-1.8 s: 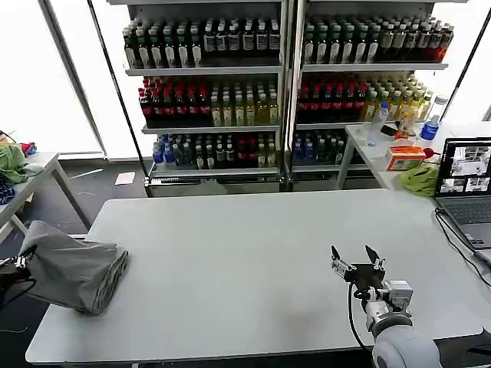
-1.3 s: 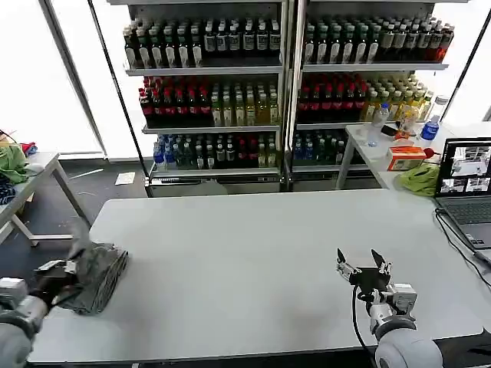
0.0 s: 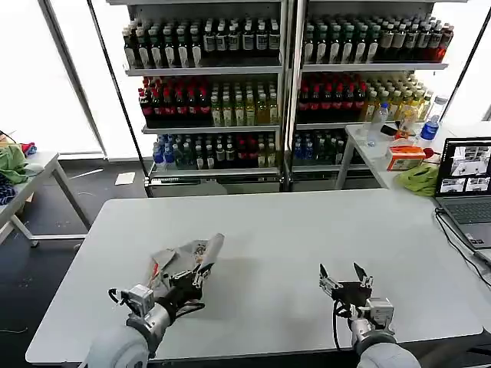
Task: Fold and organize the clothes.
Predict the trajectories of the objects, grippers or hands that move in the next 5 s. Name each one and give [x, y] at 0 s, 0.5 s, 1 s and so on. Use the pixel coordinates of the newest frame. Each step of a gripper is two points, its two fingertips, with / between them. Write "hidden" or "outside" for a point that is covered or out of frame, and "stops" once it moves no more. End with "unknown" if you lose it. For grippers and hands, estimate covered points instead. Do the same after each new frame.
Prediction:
folded gray polo shirt: [181, 268] [187, 272] [193, 277] [199, 281] [199, 281] [199, 281] [199, 281] [204, 280] [235, 269] [263, 260] [275, 256]
robot's left gripper: [209, 263]/[209, 263] [211, 250]/[234, 255] [196, 244]/[220, 247] [153, 233]/[179, 233] [135, 235]/[162, 233] [132, 237]/[159, 235] [132, 239]/[159, 237] [132, 241]/[159, 238] [132, 238]/[159, 235] [136, 240]/[162, 237] [139, 243]/[165, 240]
robot's right gripper: [322, 265]/[351, 264] [316, 268]/[344, 266] [305, 267]/[332, 266] [269, 259]/[293, 261] [236, 258]/[258, 260] [221, 265]/[244, 266] [235, 272]/[235, 272] [240, 272]/[240, 272] [265, 261]/[265, 261] [305, 250]/[305, 250] [301, 242]/[324, 240]

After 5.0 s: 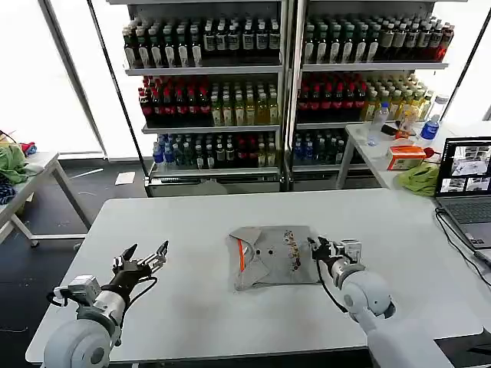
robot's left gripper: [139, 243]/[165, 240] [142, 245]/[168, 241] [142, 248]/[168, 245] [142, 248]/[168, 245] [142, 247]/[168, 244] [141, 249]/[168, 246] [140, 251]/[166, 248] [139, 251]/[165, 247] [137, 251]/[164, 247] [133, 245]/[160, 241] [130, 237]/[157, 233]
robot's right gripper: [301, 242]/[324, 240] [299, 242]/[323, 239] [289, 259]/[312, 258] [294, 271]/[317, 272] [297, 266]/[320, 268] [278, 234]/[301, 231] [260, 222]/[283, 217] [253, 235]/[275, 228] [252, 241]/[273, 233] [258, 227]/[280, 219] [298, 194]/[324, 191]

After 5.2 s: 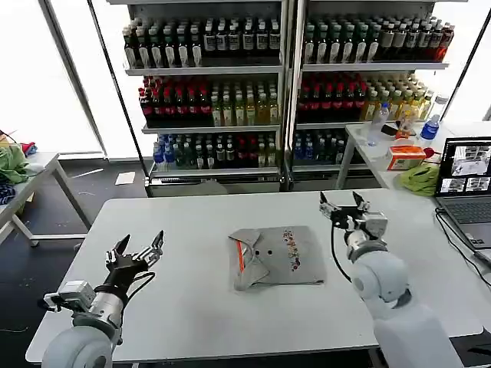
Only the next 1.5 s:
robot's right gripper: [317, 193]/[344, 191] [357, 206]/[387, 208] [369, 213]/[400, 216] [371, 214]/[402, 217]

